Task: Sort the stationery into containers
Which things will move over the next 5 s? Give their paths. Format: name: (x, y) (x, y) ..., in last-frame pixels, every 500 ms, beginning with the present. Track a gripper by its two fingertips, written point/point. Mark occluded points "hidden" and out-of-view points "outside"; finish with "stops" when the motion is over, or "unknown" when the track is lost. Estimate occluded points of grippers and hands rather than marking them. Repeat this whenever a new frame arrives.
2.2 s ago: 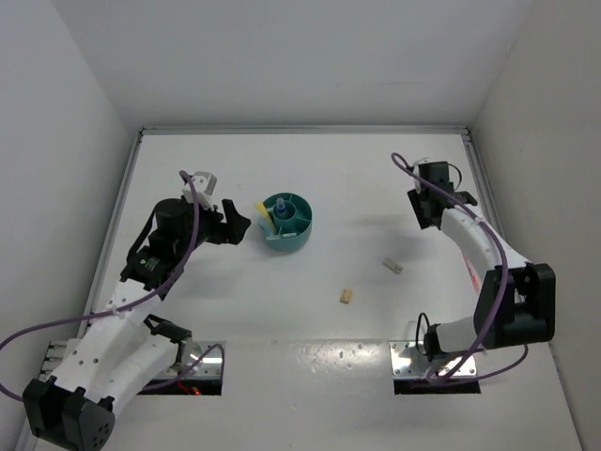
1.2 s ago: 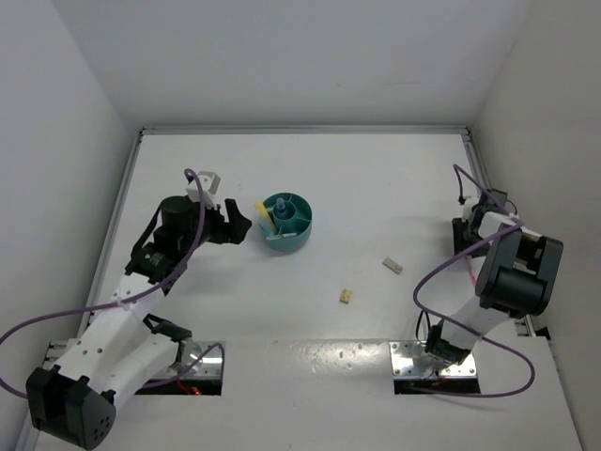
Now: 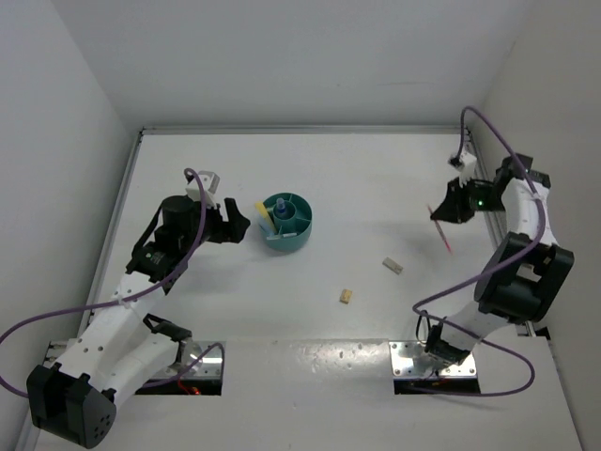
pink pen: (439, 229) (347, 191) (304, 201) (284, 214) (282, 227) (281, 232) stops
grey eraser: (393, 266) (393, 266) (393, 266) (393, 266) (393, 266) (393, 266) (393, 266) (393, 266) (394, 265) (349, 202) (316, 184)
robot's left gripper: (223, 216)/(249, 220) (215, 213)/(241, 216) (208, 212)/(235, 213) (208, 212)/(235, 213) (208, 212)/(235, 213) (226, 211)/(226, 211) (238, 213)/(256, 221) stops
robot's right gripper: (431, 217)/(432, 216) (341, 180)/(341, 178) (290, 189)/(290, 188) (272, 209)/(272, 207) (281, 233)/(278, 226) (290, 209)/(289, 208) (372, 261)/(385, 242) (385, 266)/(399, 249) (390, 265)/(393, 262) (349, 204)/(351, 202) (299, 181)/(301, 179)

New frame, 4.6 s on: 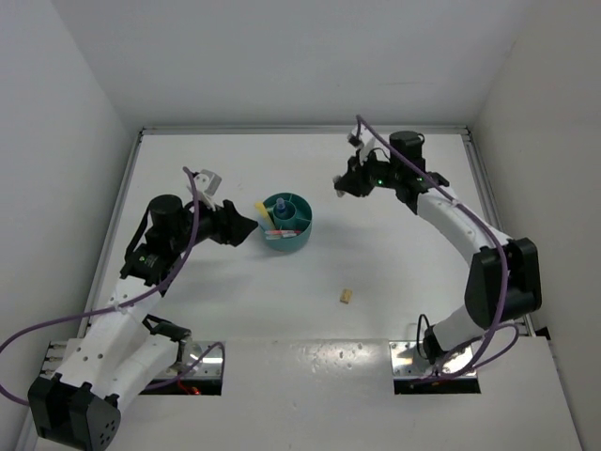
grey eraser: (338, 186) (311, 184) (301, 193) (298, 208) stops
robot's left gripper: (239, 213)/(257, 222) (237, 213)/(256, 221) (237, 213)/(256, 221) (237, 213)/(256, 221) (243, 216)/(243, 216) (225, 218)/(247, 221) stops
robot's right gripper: (336, 184)/(338, 182) (297, 181)/(299, 179) (299, 189)/(301, 187) (296, 200)/(305, 194) (323, 188)/(335, 174) (351, 304)/(350, 280) (356, 300)/(342, 280) (351, 295)/(333, 280) (354, 305)/(337, 293) (347, 301)/(343, 297) (310, 213)/(312, 208)

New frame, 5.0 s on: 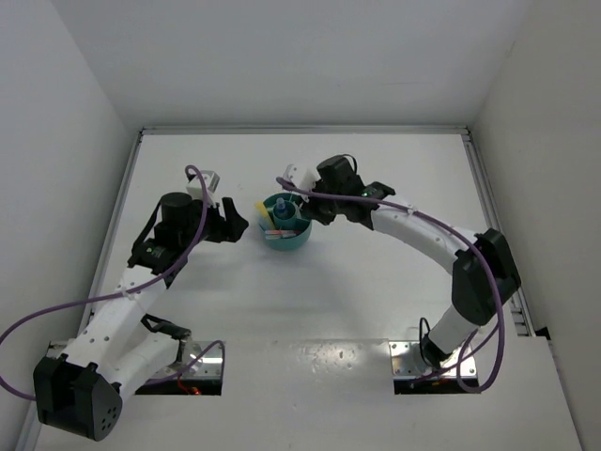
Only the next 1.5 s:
robot's left gripper: (225, 218)/(247, 222) (225, 218)/(247, 222) (225, 218)/(247, 222) (212, 217)/(241, 218)
robot's right gripper: (310, 214)/(312, 209) (300, 204)/(304, 200) (299, 205)/(310, 196) (351, 172)/(384, 159)

